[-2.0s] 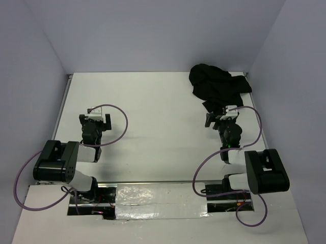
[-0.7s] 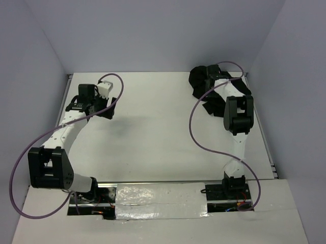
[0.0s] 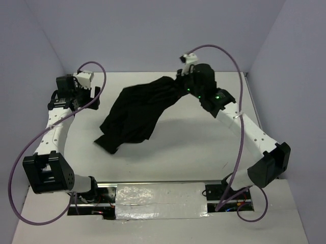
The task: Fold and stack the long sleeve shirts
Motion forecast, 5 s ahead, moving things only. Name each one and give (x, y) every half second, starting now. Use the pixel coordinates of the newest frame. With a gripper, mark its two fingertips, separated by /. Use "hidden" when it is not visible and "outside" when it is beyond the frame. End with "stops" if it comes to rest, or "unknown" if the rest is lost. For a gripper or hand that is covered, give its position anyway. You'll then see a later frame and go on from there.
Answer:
black long sleeve shirt: (139, 111) (156, 135) (155, 135) (154, 126) (157, 103) (154, 110) (132, 104) (145, 123) (156, 129) stops
robot's left gripper: (83, 98)/(99, 102) (86, 99)/(102, 105) (116, 120)/(126, 131) (124, 118)/(124, 118) (85, 61)/(85, 61) (87, 67)/(87, 67) (88, 55)/(88, 55) (196, 99)/(202, 114) (107, 78)/(121, 87) (106, 120)/(118, 128) (117, 102)/(125, 108)
robot's right gripper: (172, 85)/(172, 85) (196, 111)/(201, 112) (177, 119)/(192, 119) (179, 119)/(179, 119) (217, 77)/(217, 77) (203, 81)/(203, 81) (143, 59)/(156, 58) (229, 81)/(244, 89) (188, 114)/(198, 115) (187, 130)/(198, 132) (196, 93)/(196, 93)

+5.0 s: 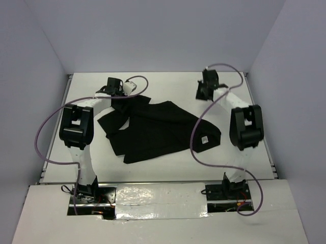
black long sleeve shirt: (156, 128) (154, 127) (151, 127) (143, 112) (139, 104) (138, 104) (137, 104) (138, 106) (141, 118) (150, 119) (150, 118)
robot's left gripper: (116, 102)/(125, 109) (119, 107)/(119, 107) (117, 109)/(117, 109) (102, 108)/(102, 108) (97, 96)/(99, 97) (91, 103)/(105, 106) (93, 111)/(106, 114) (99, 113)/(99, 113) (79, 94)/(79, 94) (94, 85)/(94, 85) (93, 77)/(93, 77)
robot's right gripper: (197, 98)/(197, 98) (195, 113)/(208, 115) (192, 132)/(196, 133) (182, 77)/(188, 78) (184, 100)/(190, 101) (165, 91)/(175, 96) (164, 88)/(170, 94) (173, 96)/(173, 96) (183, 110)/(183, 110) (197, 91)/(206, 94) (176, 111)/(187, 113)

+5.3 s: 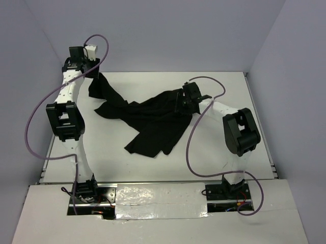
black long sleeve shirt: (149, 118) (153, 118) (157, 117) (151, 114) (138, 112) (141, 114) (141, 109) (143, 107) (143, 107) (145, 109) (146, 110)
robot's left gripper: (90, 74)/(99, 75) (103, 97)/(116, 105) (123, 113)/(133, 123) (123, 110)/(123, 110) (101, 101)/(101, 101) (93, 79)/(93, 79) (94, 97)/(101, 101) (98, 114)/(103, 120) (105, 115)/(105, 116) (91, 111)/(91, 111) (106, 127)/(108, 130)
robot's right gripper: (174, 112)/(181, 113) (184, 105)/(184, 105) (205, 104)/(205, 104) (210, 107)/(210, 107) (191, 121)/(191, 121) (188, 92)/(188, 92) (186, 99)/(197, 101) (188, 111)/(198, 113) (189, 115)/(189, 115) (202, 117)/(202, 117) (194, 123)/(207, 127)

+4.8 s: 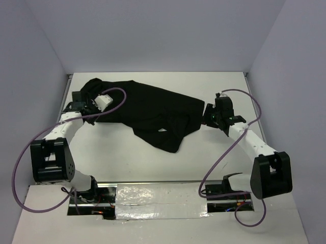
black long sleeve shirt: (146, 110) (146, 110) (146, 110) (149, 110) (153, 126) (144, 94) (144, 61) (152, 77) (157, 107) (156, 112) (154, 117)
robot's left gripper: (96, 117)/(98, 118) (103, 119)/(105, 123) (105, 117)/(105, 117) (88, 107)/(88, 107) (84, 107)/(84, 107) (97, 62)/(97, 62) (74, 7)/(74, 7) (92, 76)/(92, 76) (90, 139)/(90, 139) (93, 141)/(93, 141) (97, 133)/(97, 133)
robot's right gripper: (201, 121)/(206, 122) (188, 125)/(201, 128) (193, 123)/(193, 123) (199, 106)/(199, 106) (209, 121)/(209, 121) (177, 57)/(177, 57) outside (203, 81)/(203, 81) (201, 129)/(201, 129) (193, 131)/(193, 131) (192, 110)/(206, 112)

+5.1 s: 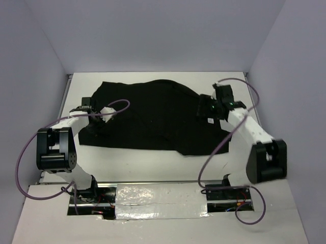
black long sleeve shirt: (154, 118) (154, 118) (143, 114) (144, 111) (144, 112) (145, 112) (151, 114) (156, 115) (155, 113) (152, 109) (152, 109)
robot's left gripper: (97, 133)/(97, 133) (98, 131)/(98, 131) (96, 125)/(96, 125) (96, 121)/(96, 121) (96, 122)/(96, 122) (95, 120)/(95, 120) (92, 127)/(92, 127) (88, 131)/(88, 131) (88, 130)/(88, 130) (90, 119)/(90, 119) (93, 110)/(93, 110)
robot's right gripper: (196, 114)/(211, 117) (203, 143)/(217, 147) (186, 129)/(186, 129) (198, 119)/(203, 120) (194, 136)/(204, 139) (195, 141)/(195, 141) (214, 139)/(214, 139) (249, 135)/(249, 135) (228, 113)/(228, 113) (210, 62)/(210, 62) (204, 50)/(204, 50)

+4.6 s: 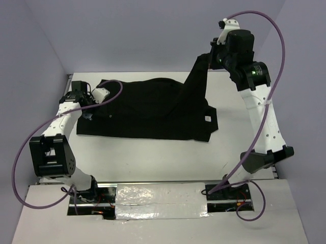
robot's left gripper: (91, 115)/(91, 115) (94, 112)/(94, 112) (91, 112)/(91, 112) (88, 132)/(88, 132) (89, 129)/(89, 129) (90, 118)/(90, 118) (92, 118)/(92, 118) (86, 111)/(96, 116) (65, 117)/(81, 119) (80, 132)/(93, 132) (90, 129)/(90, 129)
robot's right gripper: (208, 58)/(208, 58) (203, 50)/(203, 50) (209, 64)/(209, 64) (234, 85)/(234, 85) (222, 90)/(222, 90) (210, 66)/(210, 66) (204, 61)/(204, 61) (196, 65)/(197, 65) (202, 97)/(216, 102) (201, 123)/(212, 130) (203, 122)/(213, 130)

